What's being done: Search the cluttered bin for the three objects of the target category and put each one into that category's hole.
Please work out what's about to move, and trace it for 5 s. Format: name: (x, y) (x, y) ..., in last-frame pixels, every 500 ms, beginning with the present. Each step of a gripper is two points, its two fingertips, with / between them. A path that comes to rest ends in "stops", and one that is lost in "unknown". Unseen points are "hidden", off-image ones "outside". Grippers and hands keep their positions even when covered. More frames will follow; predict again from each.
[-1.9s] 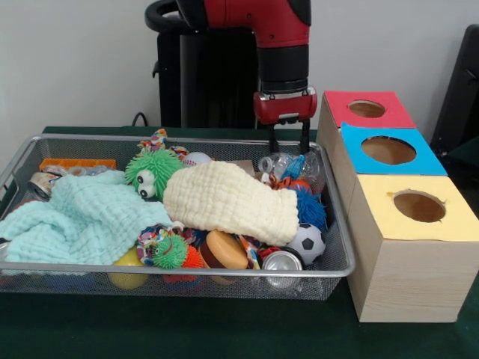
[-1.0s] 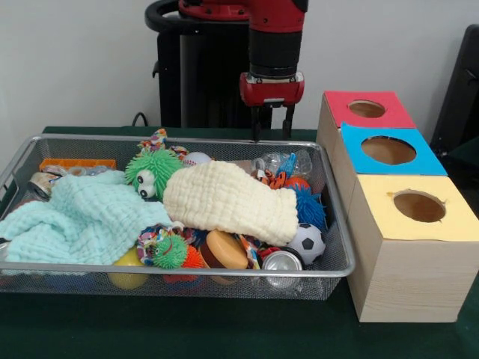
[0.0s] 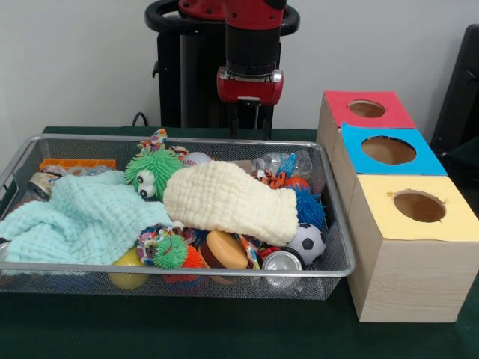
gripper: (260, 139)/(236, 138) (267, 141)/(243, 140) (280, 145)/(256, 143) (284, 160)/(260, 157) (282, 170)/(259, 166) (279, 173)/(256, 169) (275, 173)/(259, 171) (265, 173)/(265, 173) (266, 171)/(266, 171) (275, 168)/(253, 164) (276, 168)/(254, 164)

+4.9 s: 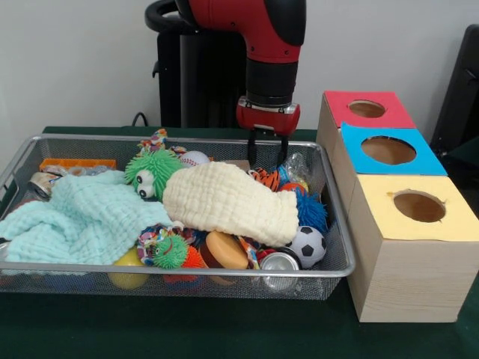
gripper: (275, 168)/(253, 164) (279, 165)/(257, 161) (293, 152)/(272, 148) (299, 149)/(276, 144) (296, 149)/(274, 145) (293, 153)/(271, 149) (305, 161)/(283, 157) (308, 161)/(287, 157) stops

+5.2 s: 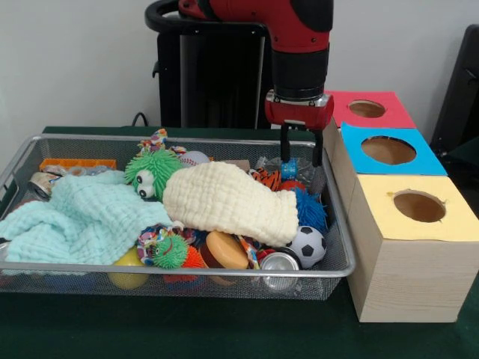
clear plastic bottle with blue label: (287, 170) (283, 169) (280, 169) (268, 166) (263, 165) (260, 165) (265, 167) (266, 167) stops
gripper: (310, 165)/(287, 162) (309, 168)/(286, 165) (304, 169)/(281, 164) (284, 168)/(262, 161) (279, 168)/(258, 161) (277, 170)/(255, 163) (279, 177)/(257, 172) (279, 178)/(257, 172) (291, 167)/(270, 161) (298, 158)/(277, 152) (294, 157)/(273, 151)

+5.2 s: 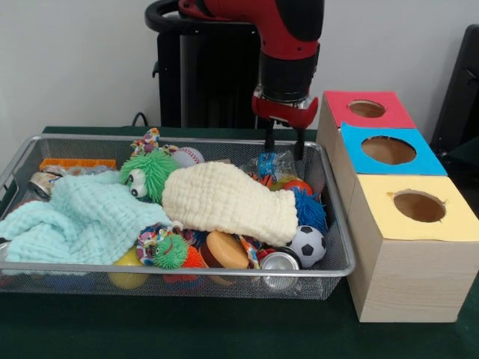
clear plastic bottle with blue label: (269, 165) (259, 168) (260, 168) (263, 167) (264, 167) (263, 168) (265, 164) (270, 154) (271, 144) (269, 129) (272, 110)
gripper: (288, 158)/(268, 152) (277, 169)/(257, 163) (281, 170)/(260, 165) (285, 179)/(264, 175) (282, 177)/(270, 175) (282, 177)/(270, 175) (285, 171)/(281, 170) (291, 158)/(290, 158) (290, 150)/(289, 150) (286, 132)/(285, 132) (291, 114)/(290, 114)

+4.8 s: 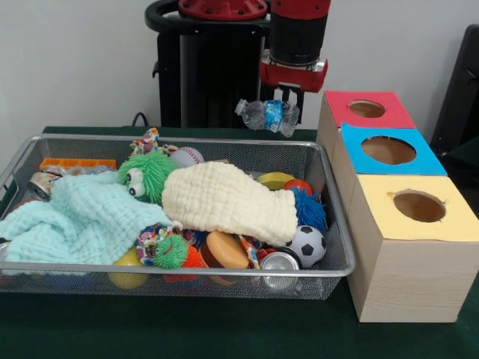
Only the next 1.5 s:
clear plastic bottle with blue label: (269, 117) (276, 102) (286, 94) (296, 93)
gripper: (288, 121)/(287, 121) (293, 108)/(292, 108) (302, 100)/(301, 100) (315, 101)/(313, 101)

